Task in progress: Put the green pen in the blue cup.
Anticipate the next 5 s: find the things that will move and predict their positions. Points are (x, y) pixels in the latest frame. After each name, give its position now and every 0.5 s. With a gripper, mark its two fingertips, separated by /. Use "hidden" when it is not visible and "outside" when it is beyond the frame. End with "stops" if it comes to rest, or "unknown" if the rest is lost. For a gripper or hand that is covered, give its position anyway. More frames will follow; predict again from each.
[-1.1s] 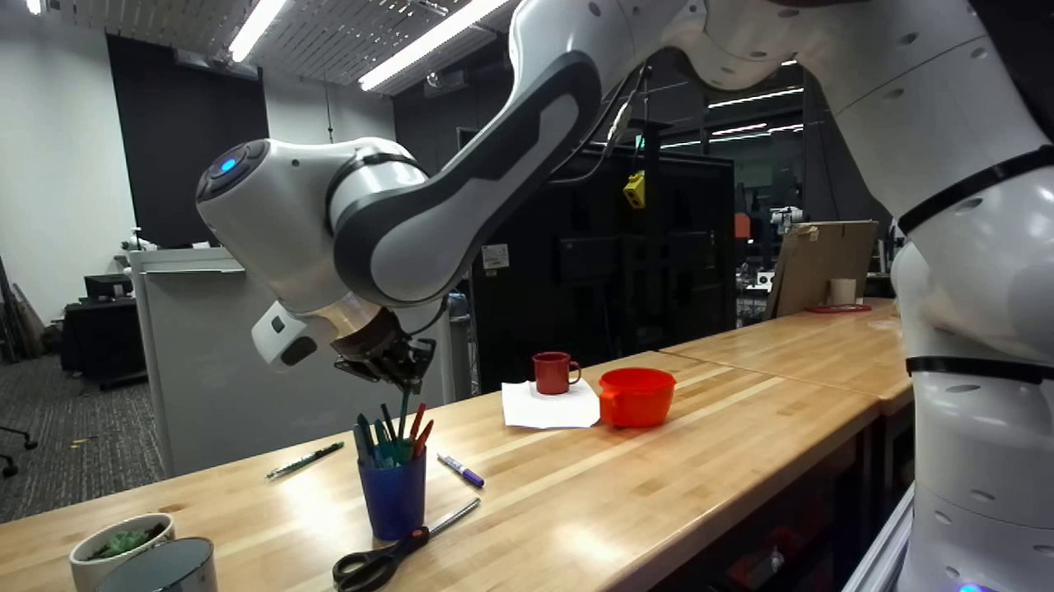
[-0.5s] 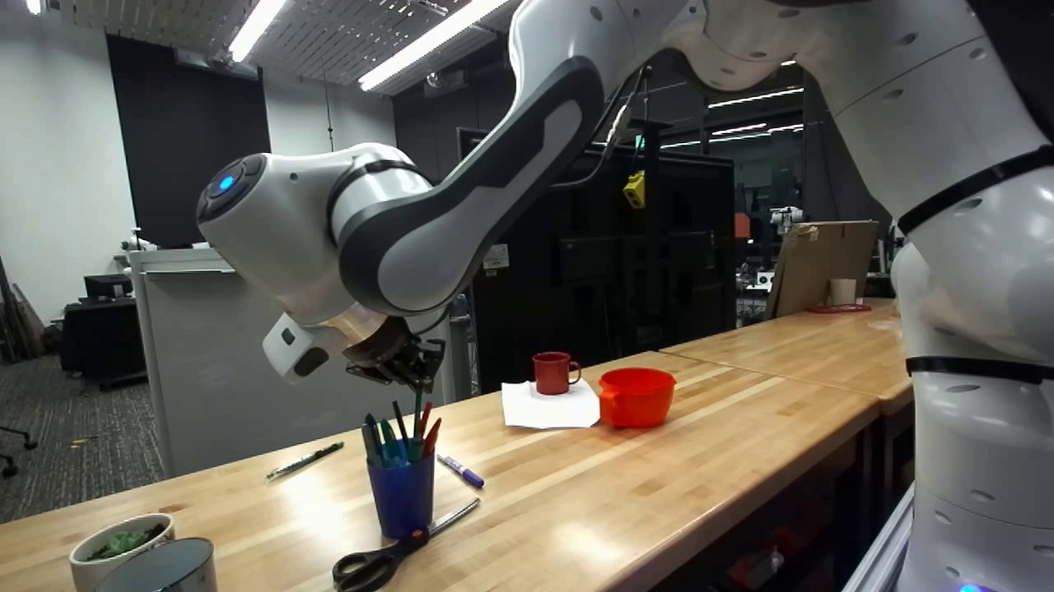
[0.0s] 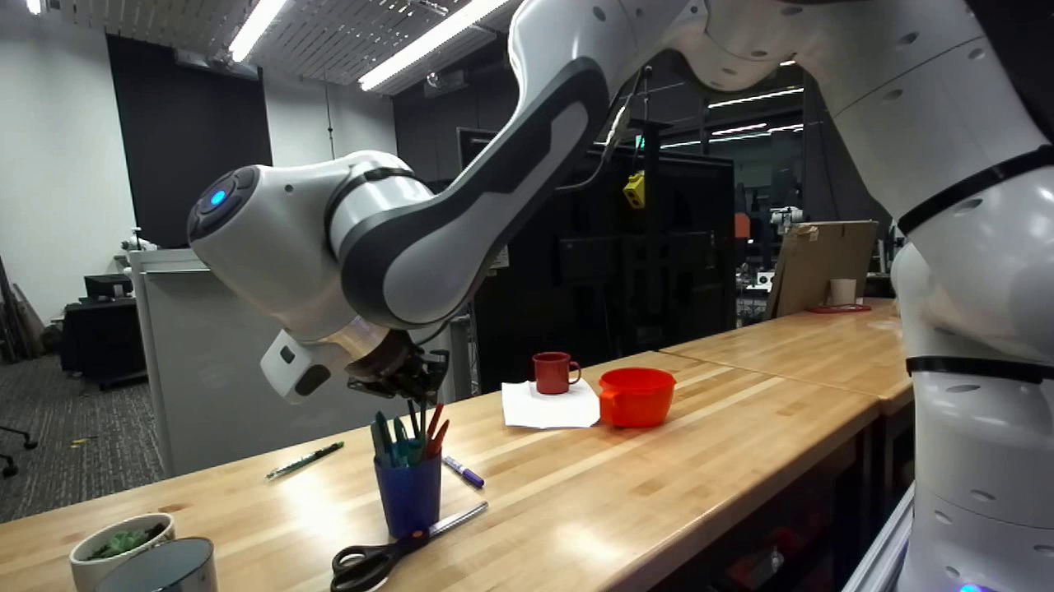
gripper: (426, 401)/(432, 400) (408, 398)/(439, 393) (365, 359)/(422, 357) (329, 347)/(387, 351) (324, 316)/(381, 323) (323, 298)/(390, 302) (363, 301)/(423, 302) (436, 288)/(480, 288) (438, 284)/(481, 284) (452, 316)/(484, 324) (490, 312)/(508, 325)

